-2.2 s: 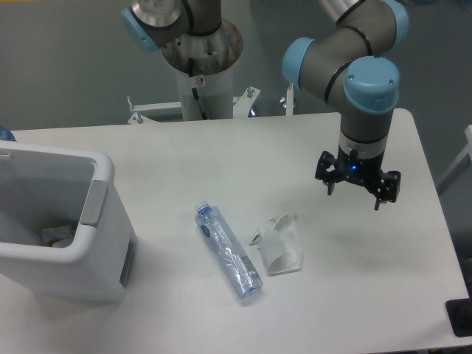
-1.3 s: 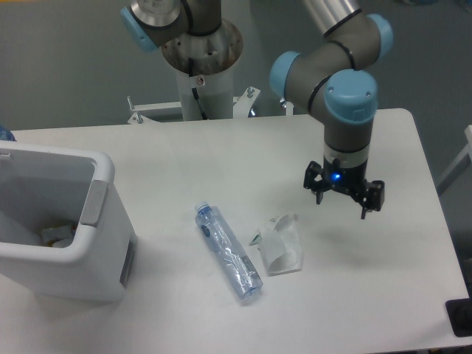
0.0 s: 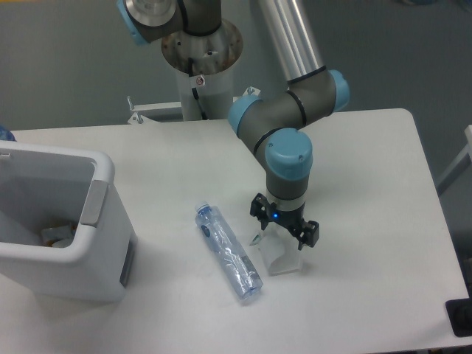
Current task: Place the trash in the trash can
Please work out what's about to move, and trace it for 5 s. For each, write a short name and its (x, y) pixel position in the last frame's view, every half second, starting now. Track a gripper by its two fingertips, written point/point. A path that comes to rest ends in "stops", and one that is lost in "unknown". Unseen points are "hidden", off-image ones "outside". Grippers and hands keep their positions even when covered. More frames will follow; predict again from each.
white translucent plastic bag: (280, 246) (285, 256) (291, 254) (309, 258) (290, 257) (259, 254) (172, 223) (97, 188) (76, 218) (66, 232) (66, 232)
gripper: (301, 246)/(267, 227) (280, 242)/(274, 239) (281, 238)/(281, 238) (297, 239)/(297, 239) (305, 252)/(305, 252) (246, 238)/(246, 238) (163, 209)/(163, 209) (86, 173)/(86, 173) (80, 179)/(37, 153) (100, 195)/(52, 171) (245, 248)/(187, 240)

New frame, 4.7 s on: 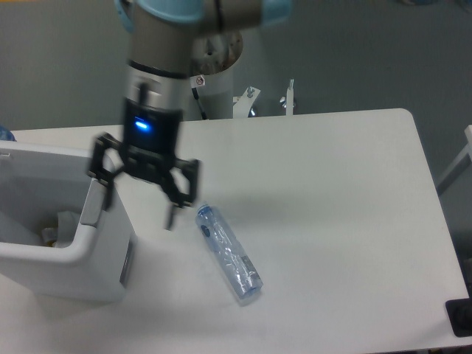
clear plastic bottle: (229, 253) (229, 253) (229, 253) (229, 253) (229, 253) (228, 252) (227, 251) (232, 250) (236, 252) (234, 251) (204, 239)
gripper: (167, 225)/(112, 208) (271, 261)/(217, 256) (282, 260)/(236, 261) (285, 271)/(242, 273) (271, 280)/(229, 285) (268, 282)/(229, 289) (258, 281)/(228, 286) (250, 281)/(235, 284) (255, 287)/(240, 290) (259, 283)/(241, 285) (227, 270)/(206, 266)

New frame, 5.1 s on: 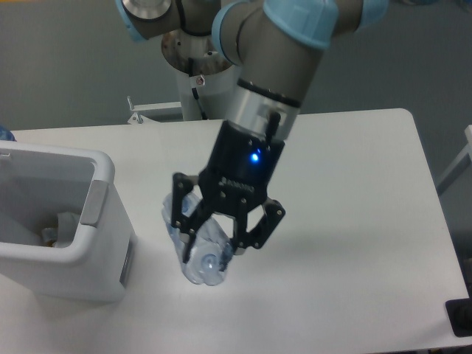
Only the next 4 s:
clear plastic bottle: (195, 236) (136, 219) (59, 190) (14, 187) (18, 204) (39, 220) (31, 233) stops
gripper: (215, 265)/(193, 260) (154, 248)/(129, 238) (63, 207)/(37, 192) outside outside (12, 233)/outside (155, 255)/(93, 226) (324, 251)/(270, 238) (375, 235)/(326, 228)

